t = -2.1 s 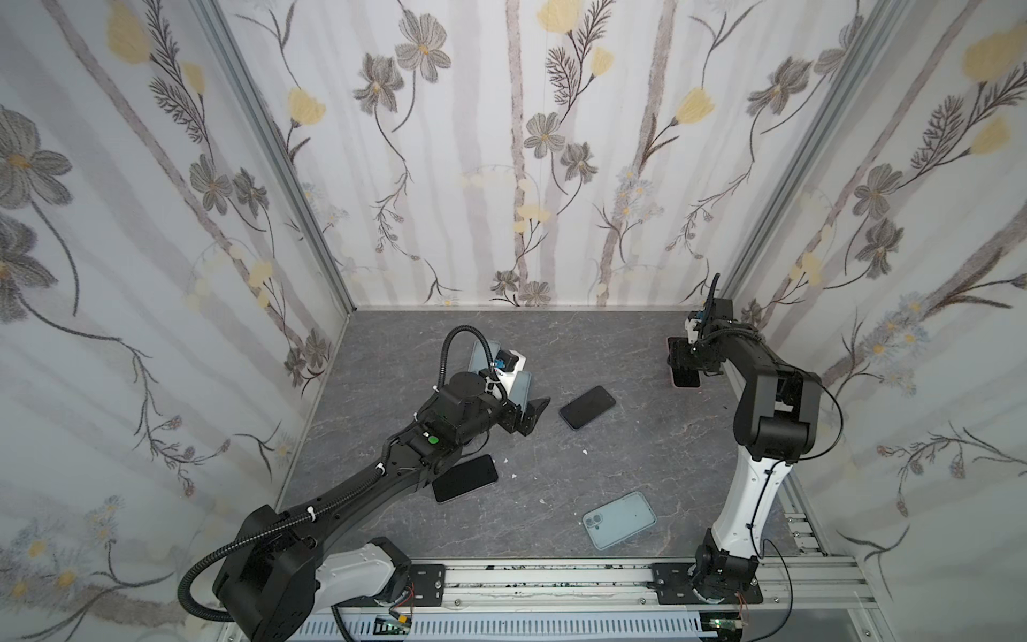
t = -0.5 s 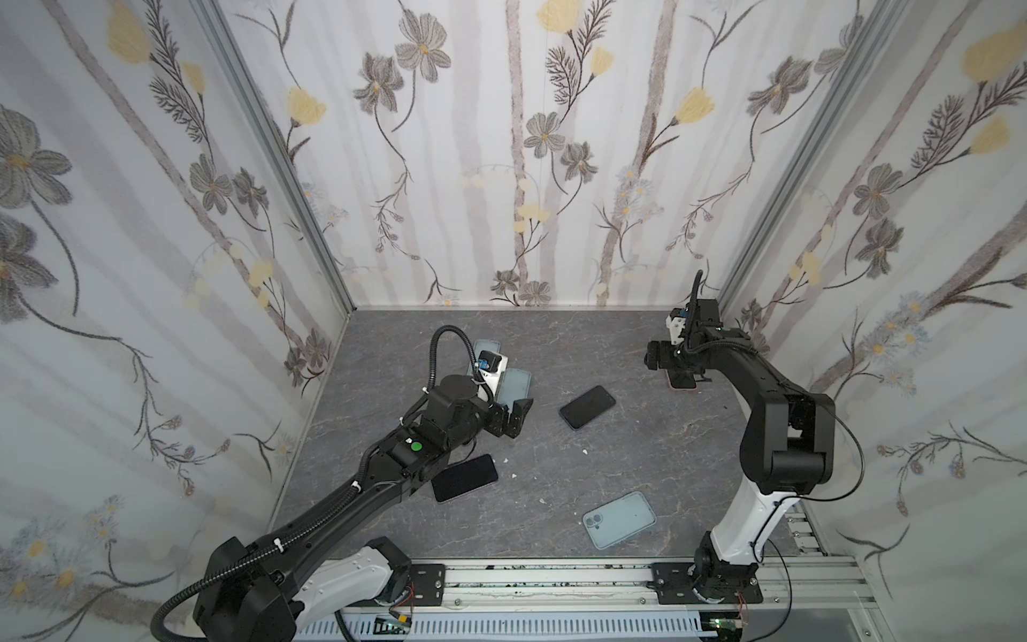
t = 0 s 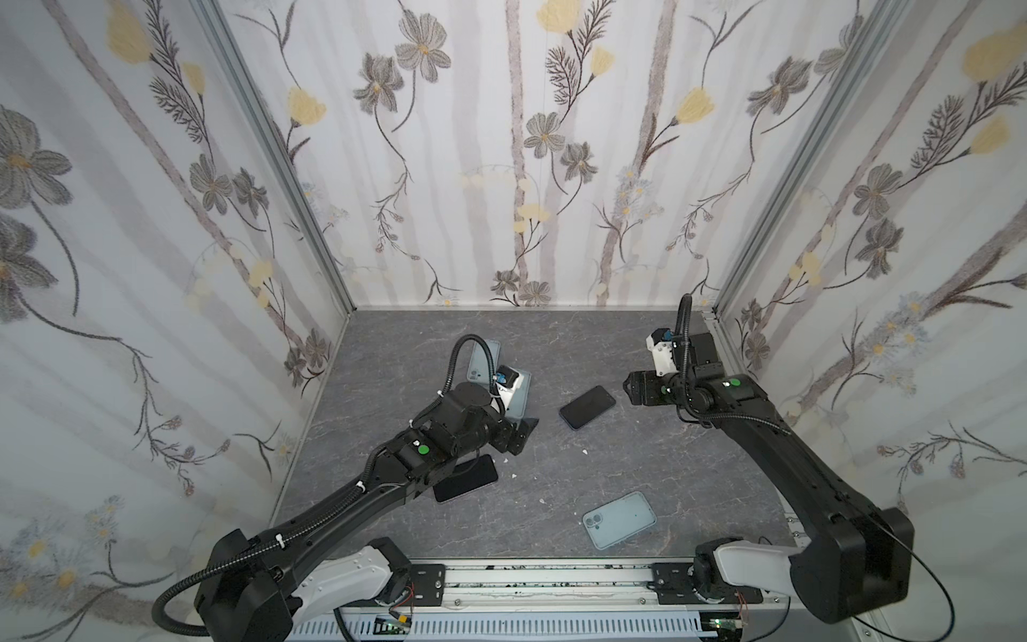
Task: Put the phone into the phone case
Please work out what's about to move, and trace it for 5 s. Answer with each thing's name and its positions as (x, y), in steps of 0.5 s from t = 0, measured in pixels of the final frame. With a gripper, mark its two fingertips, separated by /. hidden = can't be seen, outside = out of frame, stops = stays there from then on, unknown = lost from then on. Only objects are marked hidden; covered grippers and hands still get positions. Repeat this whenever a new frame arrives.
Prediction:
light blue phone case: (618, 520) (618, 520) (618, 520) (618, 520) (608, 512) (568, 488) (551, 471) stops
robot's left gripper: (505, 396)/(536, 420) (580, 453)/(598, 484) (600, 486)/(611, 507) (601, 499)/(607, 510) (594, 499)/(594, 499) (552, 477)/(552, 477) (542, 458)/(543, 460) (551, 439)/(556, 453) (572, 381)/(592, 413) (579, 383)/(600, 410) (574, 397)/(593, 421)
robot's right gripper: (625, 384)/(656, 383) (665, 377)/(701, 374) (671, 382)/(708, 379) (675, 387)/(712, 384) (675, 389)/(711, 387) (671, 389)/(707, 388) (667, 392)/(702, 390) (664, 395)/(700, 392) (652, 388)/(690, 381) (646, 382)/(688, 373) (634, 386)/(673, 382)

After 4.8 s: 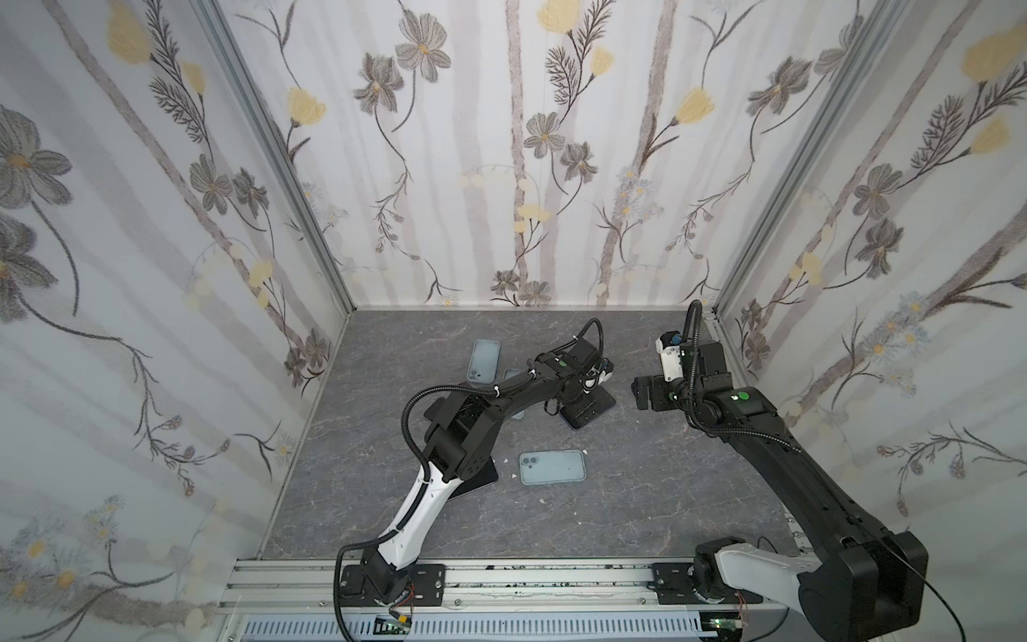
black phone: (587, 406) (587, 406) (586, 407) (580, 406) (580, 399) (575, 382) (575, 389) (576, 392) (584, 391) (594, 389) (600, 395)
robot's left gripper: (576, 392)/(595, 416) (576, 402)/(591, 422) (576, 403)/(589, 420) (566, 402)/(580, 419) (568, 394)/(582, 412) (562, 377)/(577, 397) (554, 385)/(565, 411) (554, 387)/(564, 414) (551, 388)/(560, 416) (528, 370)/(551, 411) (508, 393)/(541, 420)
robot's right gripper: (634, 386)/(674, 381) (636, 385)/(674, 382) (633, 385)/(669, 381) (630, 381)/(663, 378) (630, 379)/(663, 377) (620, 367)/(646, 364) (601, 370)/(619, 367) (586, 387)/(596, 384) (584, 390)/(584, 389) (591, 380)/(592, 380) (618, 394)/(619, 394)

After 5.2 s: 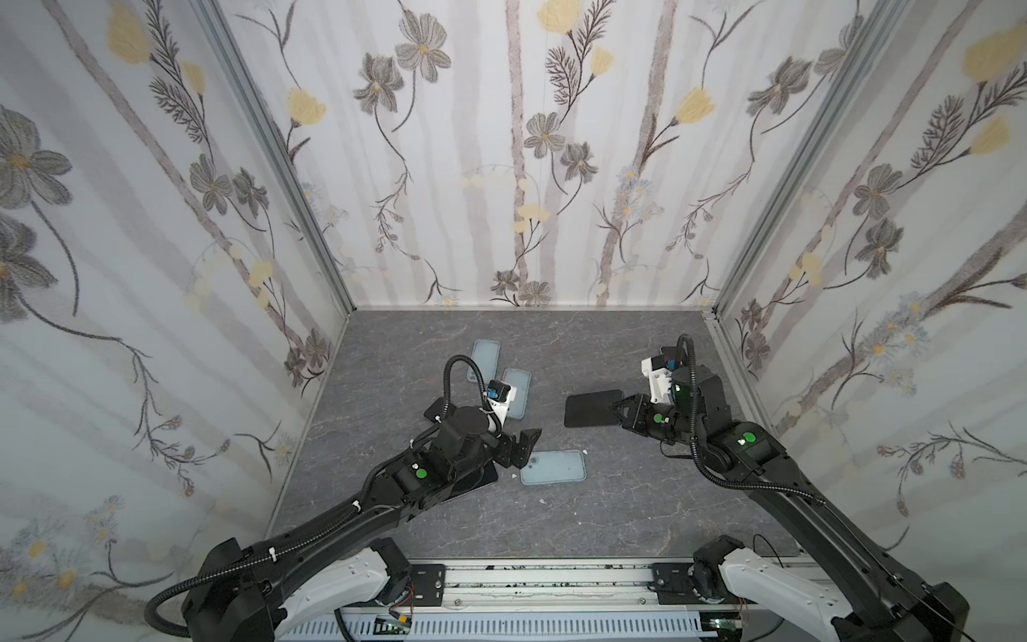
black phone: (595, 408) (568, 437) (560, 454) (558, 458) (557, 461) (555, 464) stops
robot's left gripper: (506, 411)/(539, 431) (505, 446)/(526, 449) (507, 455)/(521, 454) (512, 458)/(522, 456) (518, 465)/(526, 463) stops
robot's right gripper: (610, 407)/(611, 407) (580, 435)/(581, 435) (572, 452)/(573, 453) (566, 457)/(567, 458) (565, 460)/(566, 461) (571, 465)/(572, 465) (570, 465)/(571, 465) (575, 469)/(588, 476) (585, 475)/(595, 480) (585, 483)/(587, 484) (584, 482)/(586, 483)

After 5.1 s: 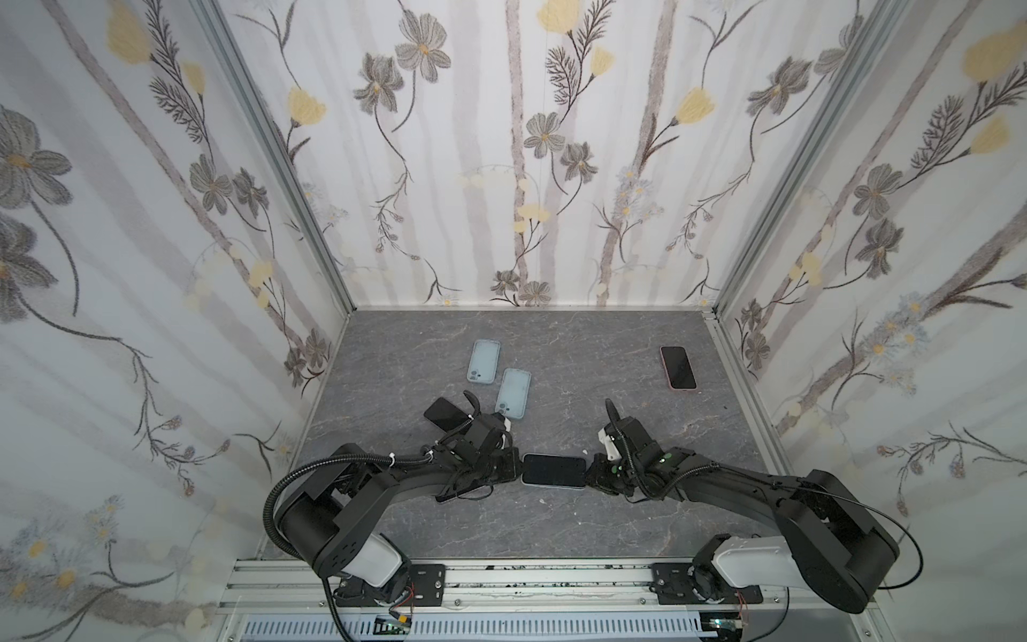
robot's left gripper: (523, 468)/(525, 468) (523, 468)/(525, 468) (523, 468)/(525, 468) (520, 465)/(525, 465) (524, 459)/(531, 458) (524, 460)/(530, 460) (524, 461)/(530, 460) (527, 423)/(536, 423) (500, 390)/(528, 408) (495, 410)/(522, 447) (498, 428)/(520, 469)
robot's right gripper: (583, 482)/(586, 483) (586, 483)/(587, 483) (587, 487)/(587, 487) (582, 460)/(586, 460) (584, 459)/(587, 459) (586, 464)/(587, 464) (585, 465)/(586, 465) (570, 426)/(575, 424) (562, 394)/(583, 380) (559, 418)/(586, 386) (563, 454)/(579, 410)

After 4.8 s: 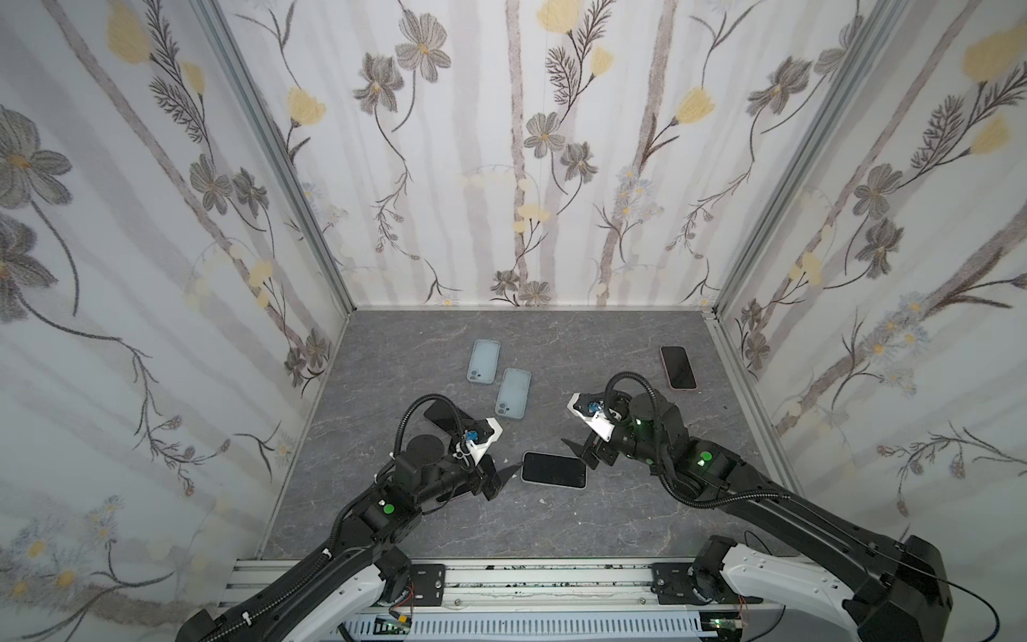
light blue phone case: (554, 470) (554, 470) (554, 470) (554, 470) (554, 470) (554, 470) (556, 470) (569, 460) (595, 433) (619, 393) (636, 379)
black phone: (554, 470) (554, 470) (554, 470) (554, 470) (554, 470) (554, 470) (556, 470) (569, 460) (595, 433) (619, 393) (636, 379)
robot's left gripper: (495, 424)/(520, 462) (492, 429)/(514, 471) (494, 432)/(514, 475) stops
robot's right gripper: (564, 439)/(586, 400) (562, 473)/(569, 428) (555, 478)/(561, 435) (560, 484)/(565, 444) (559, 491)/(563, 452) (555, 487)/(559, 454) (556, 482)/(560, 456) (569, 474)/(576, 449) (589, 444)/(604, 424) (608, 398)/(630, 390) (623, 380)/(646, 378)

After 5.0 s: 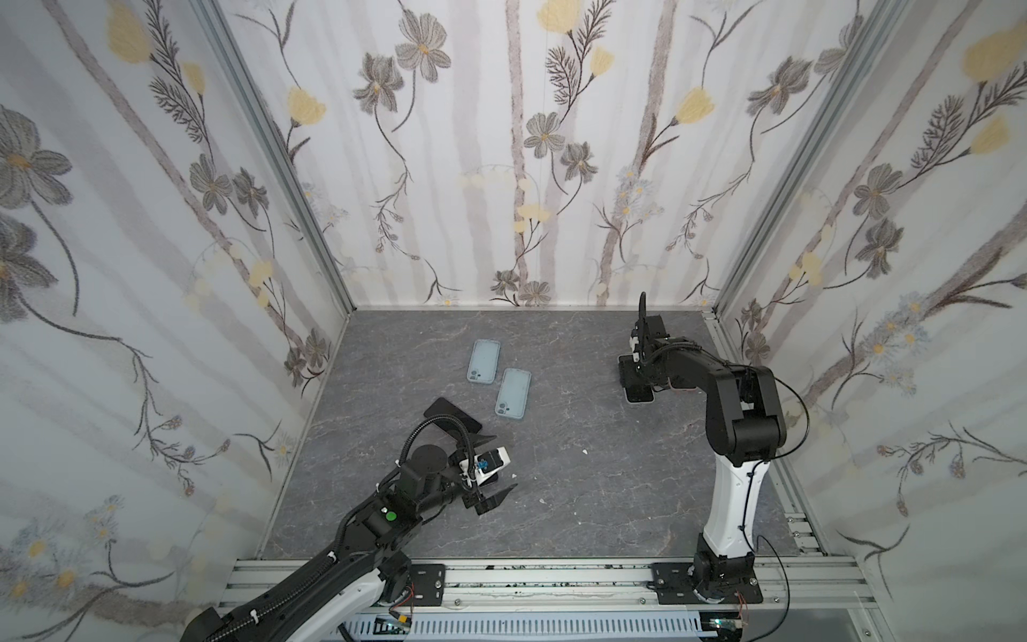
light blue phone case: (513, 393) (513, 393) (513, 393) (513, 393) (513, 393) (513, 393) (513, 393) (513, 393) (513, 393) (521, 404) (536, 422)
robot's left gripper: (497, 439)/(514, 482) (497, 439)/(514, 482) (486, 425)/(511, 464) (452, 380)/(490, 397) (479, 373)/(504, 380) (530, 381)/(541, 384) (534, 389)/(543, 391) (530, 378)/(540, 381) (527, 385)/(537, 388) (540, 400)/(546, 404) (557, 439)/(563, 445)
robot's right gripper: (623, 379)/(646, 378) (619, 374)/(652, 374) (618, 356)/(653, 357) (577, 387)/(609, 375) (565, 404)/(595, 379) (592, 414)/(622, 391) (596, 425)/(624, 404) (588, 427)/(615, 405) (569, 435)/(599, 407) (574, 425)/(604, 400) (588, 422)/(621, 398)

